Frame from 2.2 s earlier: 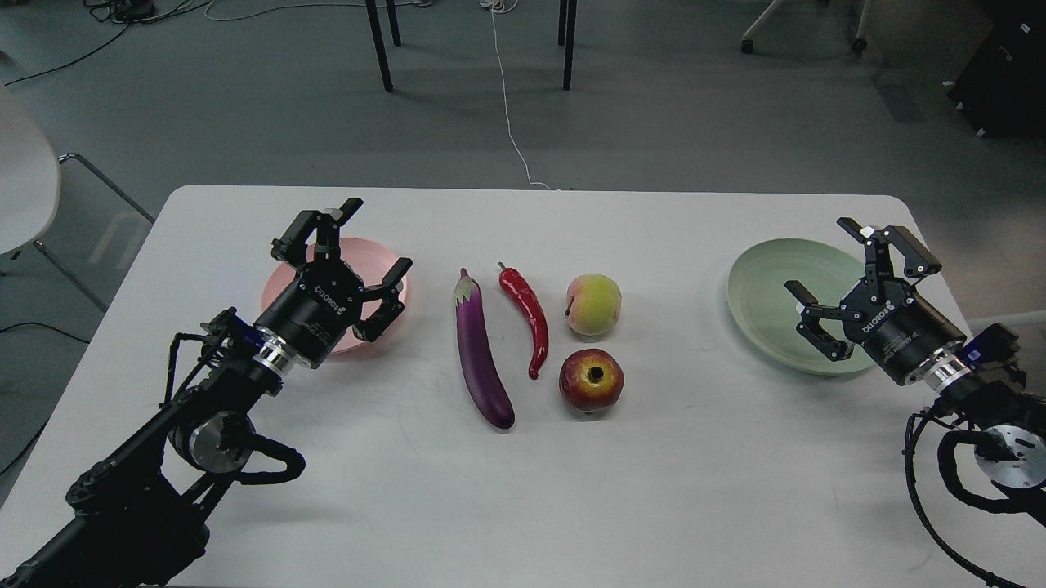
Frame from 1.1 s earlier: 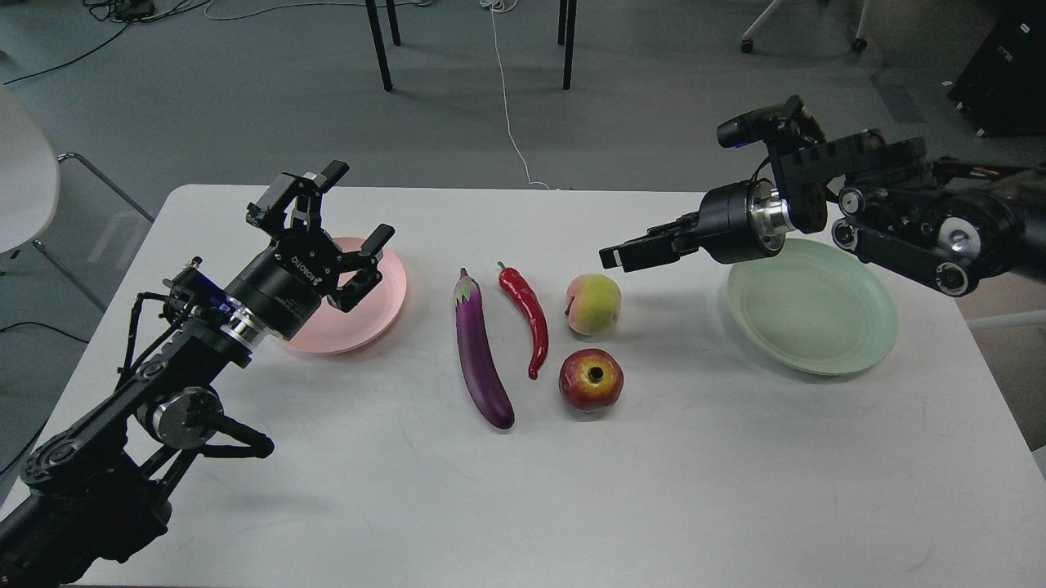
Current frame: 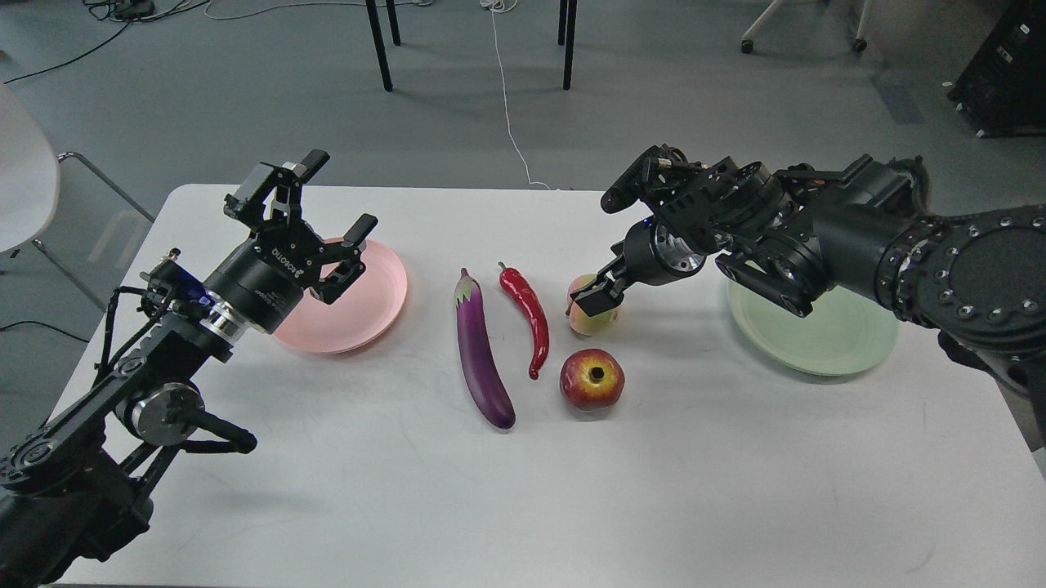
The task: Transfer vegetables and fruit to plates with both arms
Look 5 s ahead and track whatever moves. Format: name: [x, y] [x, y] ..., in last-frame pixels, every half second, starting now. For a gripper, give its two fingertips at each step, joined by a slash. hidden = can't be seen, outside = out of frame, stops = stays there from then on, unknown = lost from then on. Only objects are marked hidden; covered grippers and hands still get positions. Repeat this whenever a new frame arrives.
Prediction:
yellow-green peach: [593, 304] [593, 304] [623, 270] [663, 224] [775, 230] [849, 270] [844, 267] hidden hidden hidden hidden
robot's left gripper: [329, 158]/[376, 218] [324, 155]/[371, 216] [320, 153]/[367, 214] [304, 141]/[354, 202] [318, 147]/[368, 208] [319, 153]/[369, 214] [312, 153]/[362, 214] [310, 153]/[360, 214] [307, 152]/[356, 213] [303, 160]/[351, 221] [303, 164]/[352, 225]
robot's right gripper: [576, 301]/[614, 260] [574, 310]/[612, 268] [580, 306]/[592, 293] [590, 237]/[602, 226] [812, 248]/[826, 238] [836, 274]/[854, 262] [812, 283]/[859, 250] [806, 246]/[857, 210] [662, 287]/[699, 249] [571, 368]/[597, 317] [549, 392]/[571, 337]

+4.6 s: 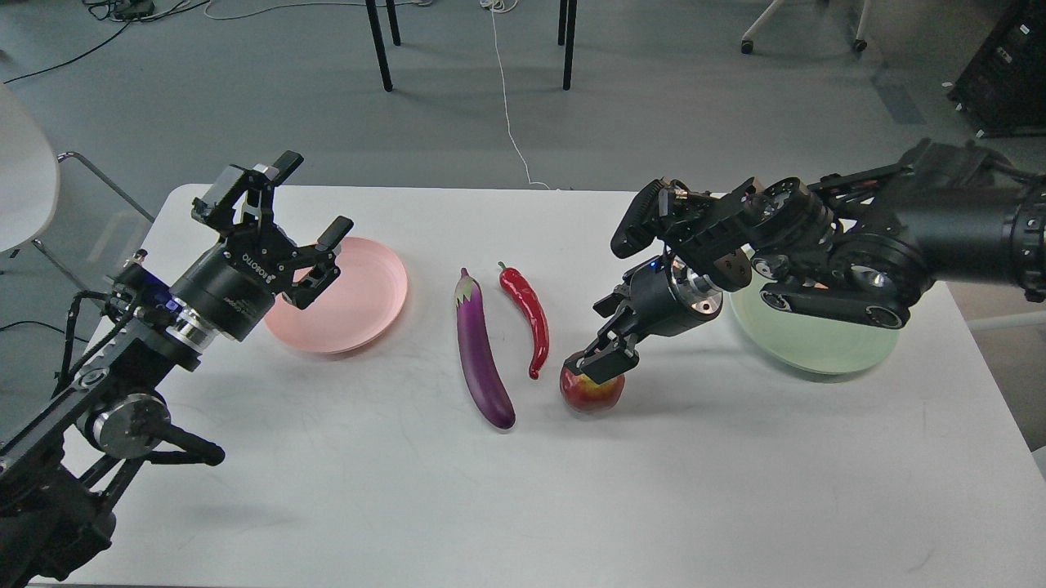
red pomegranate: [592, 381] [591, 380] [590, 379] [599, 345] [671, 251] [806, 280] [809, 306] [807, 323] [804, 335] stops
robot's left gripper: [303, 161]/[352, 222] [303, 164]/[352, 225] [302, 163]/[351, 224] [300, 162]/[349, 223] [304, 157]/[354, 218] [310, 159]/[359, 220] [310, 158]/[359, 220] [309, 157]/[358, 219] [313, 147]/[361, 210] [410, 190]/[423, 239] [492, 290]/[447, 260]
robot's right gripper: [565, 375]/[591, 323] [549, 395]/[571, 339] [565, 406]/[584, 355] [572, 380]/[580, 359] [695, 220]/[711, 201] [788, 289]/[806, 271] [782, 324]/[816, 290] [780, 303]/[822, 264] [757, 103]/[793, 127] [819, 142]/[780, 206] [897, 147]/[849, 212]

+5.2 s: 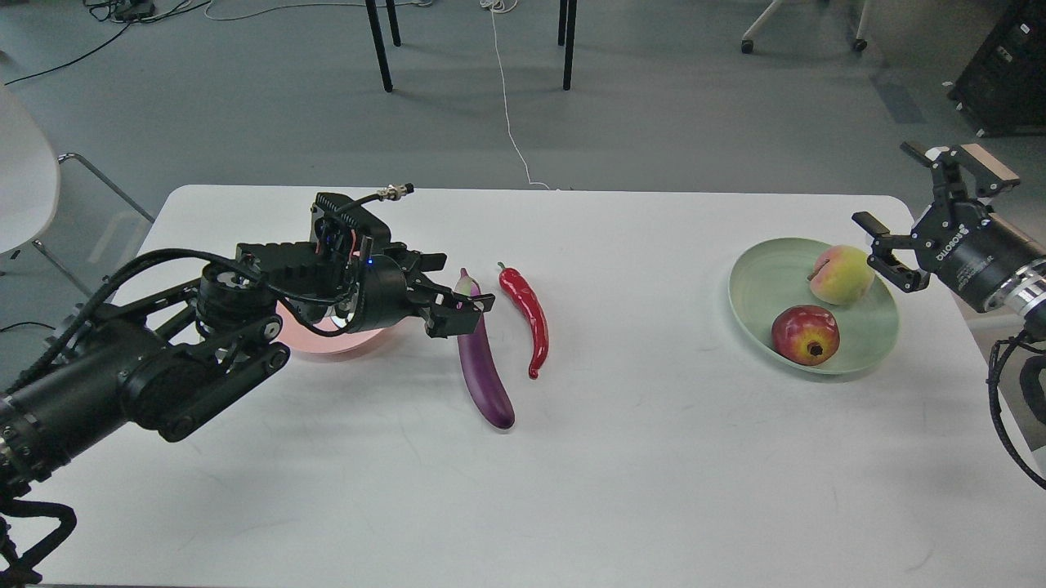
purple eggplant: [481, 353] [481, 353] [481, 354] [482, 356] [483, 358] [476, 353] [446, 330] [437, 252] [322, 289] [311, 287] [303, 291]
robot's left gripper: [491, 306]/[446, 271] [493, 325]/[447, 291] [485, 332]/[439, 300] [498, 333]/[452, 300] [501, 349]/[455, 317] [478, 341]/[471, 336] [454, 321]/[449, 318] [465, 236]/[458, 233] [333, 274]/[326, 271] [319, 265]/[309, 261] [316, 277]/[293, 269]
robot's right gripper: [906, 144]/[858, 210] [912, 144]/[863, 210] [910, 145]/[861, 211] [910, 146]/[861, 211] [911, 148]/[862, 213] [916, 147]/[866, 212] [916, 146]/[867, 212] [918, 146]/[868, 211] [933, 145]/[882, 212] [924, 154]/[874, 220] [924, 156]/[875, 222]

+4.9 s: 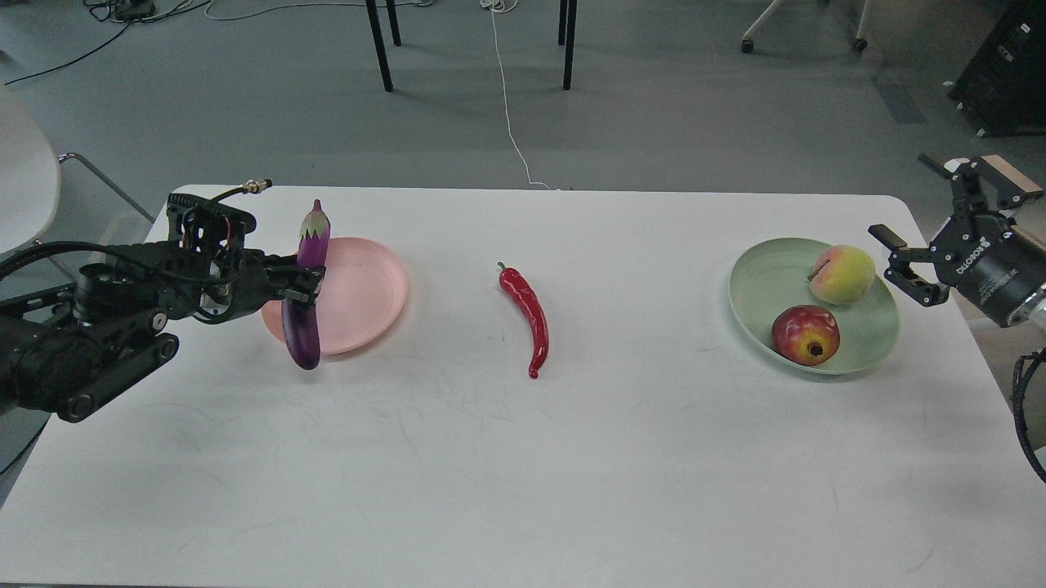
purple eggplant: [304, 287] [299, 309] [296, 320] stops
robot's left gripper: [320, 277]/[299, 269] [319, 280]/[268, 263] [342, 239]/[286, 219] [575, 249]/[524, 216] [577, 305]/[523, 279] [543, 302]/[487, 286] [509, 295]/[454, 285] [515, 292]/[459, 282] stops
robot's right gripper: [924, 156]/[874, 222] [927, 152]/[876, 219] [928, 151]/[877, 218] [941, 153]/[889, 220] [957, 157]/[905, 225] [953, 157]/[902, 225] [955, 158]/[904, 225] [956, 163]/[905, 230] [955, 166]/[904, 233] stops

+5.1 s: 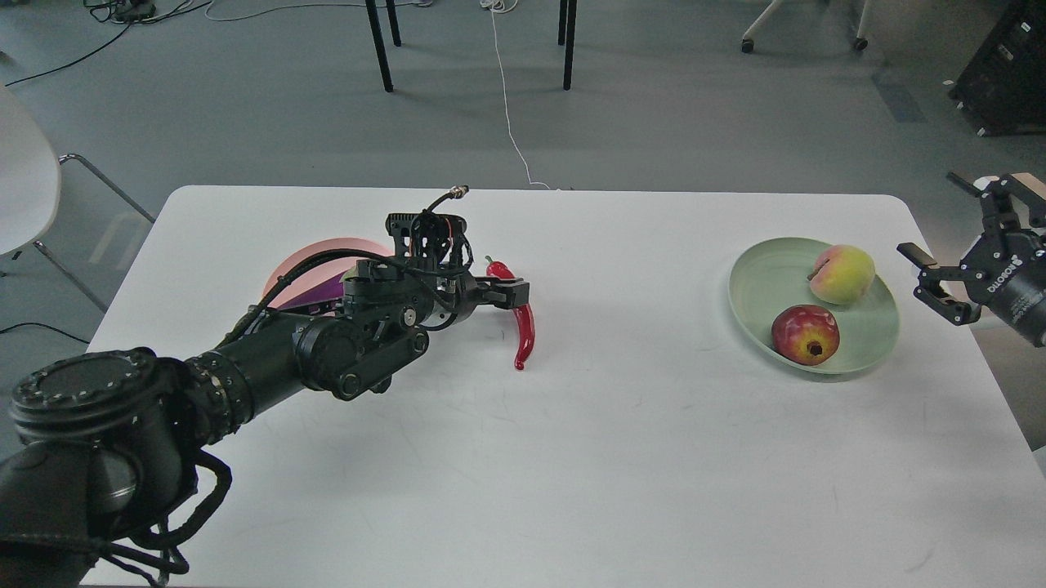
red chili pepper: [515, 309] [515, 309] [517, 311] [517, 312] [516, 312] [512, 311] [521, 295] [566, 253] [436, 252] [309, 252] [299, 268]
robot's left gripper: [518, 287]/[462, 282] [515, 294]/[459, 288] [519, 295]/[463, 289] [529, 293]/[473, 287] [538, 309]/[483, 301] [513, 323]/[499, 321] [516, 314]/[507, 312] [582, 269]/[572, 265] [425, 258]/[416, 255] [321, 262]/[312, 255] [305, 280]/[273, 259]
robot's right gripper: [953, 174]/[903, 240] [953, 174]/[903, 241] [953, 176]/[903, 242] [953, 177]/[903, 243] [953, 177]/[903, 243] [952, 182]/[903, 248] [949, 184]/[900, 249] [949, 184]/[900, 250] [942, 188]/[894, 253] [937, 188]/[889, 253] [934, 189]/[886, 255]

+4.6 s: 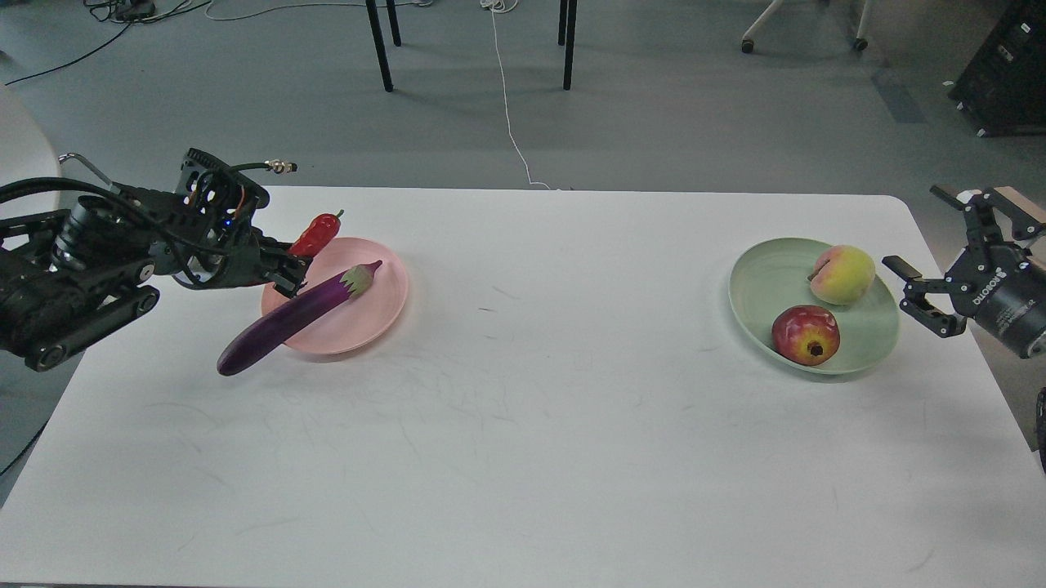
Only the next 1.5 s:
red chili pepper: [296, 256] [300, 272] [302, 283] [302, 283]
robot's left gripper: [303, 266]/[293, 258] [307, 281]/[273, 258] [376, 233]/[324, 203] [456, 109]/[441, 160]
robot's right gripper: [936, 188]/[887, 253] [934, 189]/[886, 255] [936, 187]/[887, 253] [897, 191]/[849, 255]

